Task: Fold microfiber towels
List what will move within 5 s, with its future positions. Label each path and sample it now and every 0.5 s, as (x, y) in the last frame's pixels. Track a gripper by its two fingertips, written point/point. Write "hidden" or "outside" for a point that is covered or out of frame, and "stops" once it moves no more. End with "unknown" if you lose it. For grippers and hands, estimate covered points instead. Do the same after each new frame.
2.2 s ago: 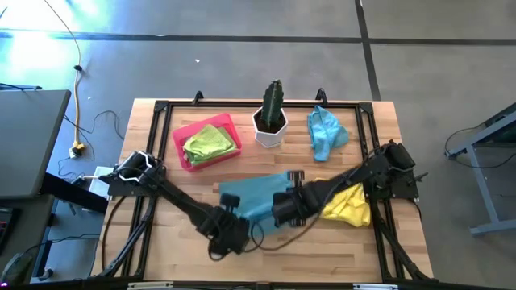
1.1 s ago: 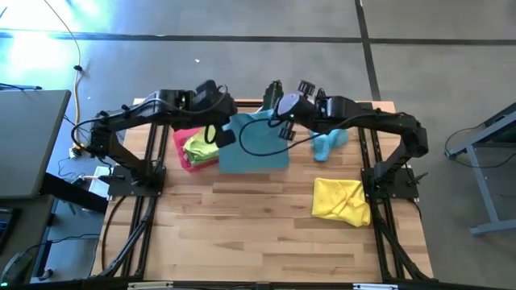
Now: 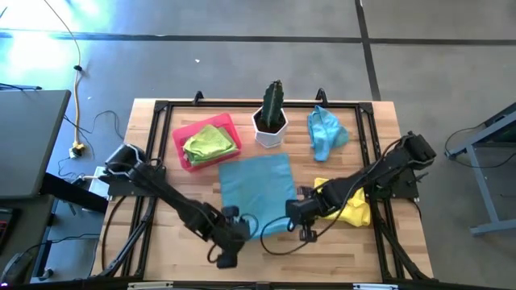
robot's left gripper: (241, 241)/(241, 241) (240, 252)/(240, 252) (232, 203)/(232, 203) (227, 180)/(227, 180) (224, 176)/(224, 176) (218, 171)/(222, 178) (227, 203)/(227, 210) (234, 223)/(235, 230) (236, 225)/(237, 232) stops
robot's right gripper: (296, 220)/(296, 220) (294, 225)/(294, 225) (281, 186)/(281, 184) (279, 164)/(279, 163) (279, 161)/(281, 157) (279, 176)/(281, 169) (289, 193)/(291, 186) (301, 191)/(303, 185) (304, 197)/(308, 191) (299, 198)/(307, 191) (298, 196)/(307, 189)

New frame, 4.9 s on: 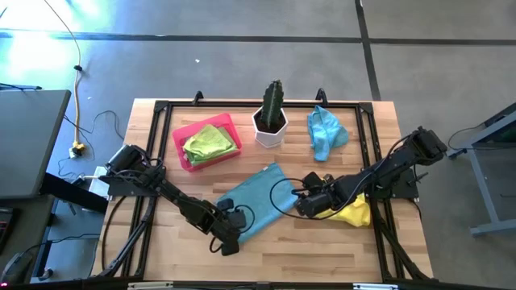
blue microfiber towel: (257, 201) (257, 202) (259, 202) (261, 202) (262, 201) (265, 200) (258, 204) (251, 212) stops
robot's left gripper: (239, 226)/(240, 234) (236, 231)/(237, 238) (236, 230)/(237, 238) (236, 231)/(237, 238) (232, 227)/(233, 235) (230, 229)/(230, 237) (225, 232)/(225, 240) (221, 237)/(220, 245) (219, 238)/(219, 246) (222, 236)/(221, 244) (222, 235)/(222, 243)
robot's right gripper: (298, 196)/(307, 189) (297, 197)/(306, 191) (295, 201)/(304, 195) (294, 201)/(299, 198) (299, 199)/(299, 199) (298, 187)/(298, 187) (273, 203)/(273, 203) (253, 228)/(253, 228) (256, 242)/(258, 237) (265, 243)/(262, 234) (262, 244)/(259, 236)

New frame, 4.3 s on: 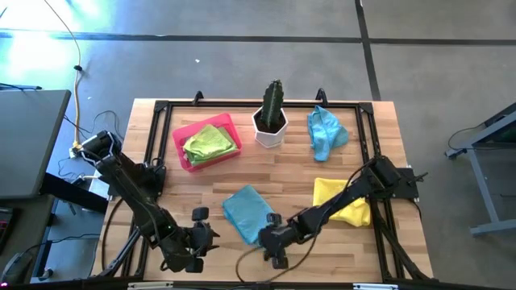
robot's left gripper: (219, 238)/(219, 246) (222, 236)/(221, 244) (223, 234)/(223, 242) (223, 234)/(223, 242) (223, 234)/(223, 242) (223, 234)/(223, 242) (222, 242)/(222, 250) (228, 230)/(227, 241) (242, 215)/(242, 230) (244, 213)/(243, 228) (242, 208)/(244, 224)
robot's right gripper: (263, 251)/(263, 242) (263, 244)/(260, 235) (260, 245)/(257, 237) (259, 244)/(255, 235) (262, 248)/(258, 239) (258, 237)/(258, 236) (252, 231)/(252, 231) (248, 225)/(248, 225) (248, 221)/(248, 221) (255, 220)/(255, 220) (245, 218)/(245, 218)

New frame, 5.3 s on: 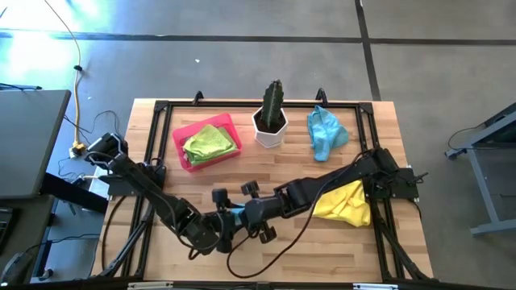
blue microfiber towel: (242, 216) (241, 216) (243, 217) (244, 183) (241, 152) (234, 141) (227, 130) (218, 129) (210, 139) stops
robot's left gripper: (244, 208)/(246, 224) (246, 209)/(247, 221) (246, 219)/(246, 220) (242, 189)/(242, 190) (238, 132)/(238, 132) (241, 107)/(242, 107) (231, 117)/(232, 117) (207, 126)/(208, 126) (195, 140)/(195, 140) (191, 146)/(195, 146) (199, 139)/(206, 144)
robot's right gripper: (242, 216)/(242, 216) (241, 216)/(241, 216) (245, 218)/(244, 214) (273, 199)/(272, 188) (287, 188)/(287, 176) (291, 187)/(291, 176) (294, 187)/(294, 176) (292, 187)/(292, 176) (291, 187)/(292, 176) (291, 188)/(291, 177) (304, 182)/(306, 172)

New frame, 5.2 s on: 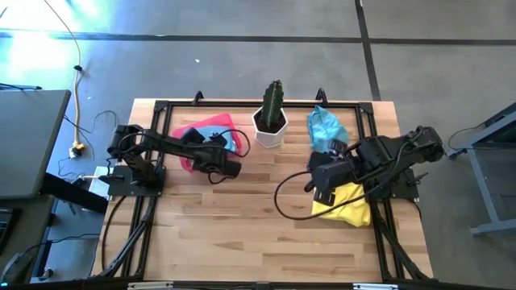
yellow microfiber towel: (341, 201) (341, 201) (338, 202) (327, 203) (324, 202) (314, 203) (281, 202) stops
robot's left gripper: (200, 139)/(206, 145) (223, 181)/(225, 189) (245, 231)/(244, 241) (244, 239)/(243, 248) (242, 238)/(241, 248) (242, 239)/(240, 248) (240, 238)/(239, 247) (241, 235)/(240, 244) (242, 232)/(241, 242) (243, 232)/(241, 241) (258, 213)/(257, 222)
robot's right gripper: (313, 179)/(316, 169) (332, 195)/(335, 186) (320, 210)/(323, 203) (279, 205)/(280, 196) (325, 208)/(329, 201) (316, 213)/(319, 206) (288, 211)/(289, 203) (291, 214)/(292, 205) (289, 211)/(289, 206) (289, 206)/(289, 206) (287, 205)/(287, 205)

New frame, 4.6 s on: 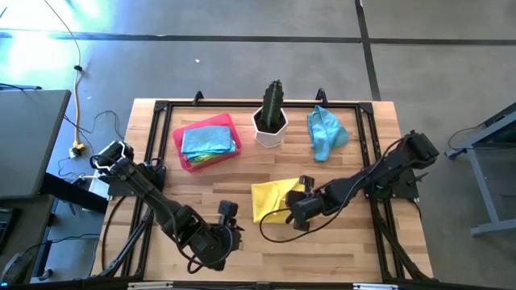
yellow microfiber towel: (280, 201) (280, 202) (280, 203) (285, 215) (279, 205) (276, 204) (274, 204) (272, 205) (269, 204) (264, 202) (258, 200)
robot's left gripper: (244, 230)/(242, 239) (263, 213)/(262, 221) (279, 206)/(278, 215) (270, 235)/(267, 244) (267, 240)/(262, 248) (274, 227)/(274, 237) (277, 206)/(281, 219) (276, 209)/(281, 220) (275, 223)/(278, 228) (258, 221)/(258, 221) (227, 191)/(227, 191)
robot's right gripper: (290, 204)/(290, 204) (287, 206)/(287, 206) (285, 209)/(285, 209) (293, 193)/(293, 193) (296, 177)/(296, 177) (293, 177)/(293, 177) (280, 170)/(280, 170) (279, 170)/(279, 170) (280, 170)/(280, 170) (289, 178)/(289, 178) (294, 186)/(294, 186)

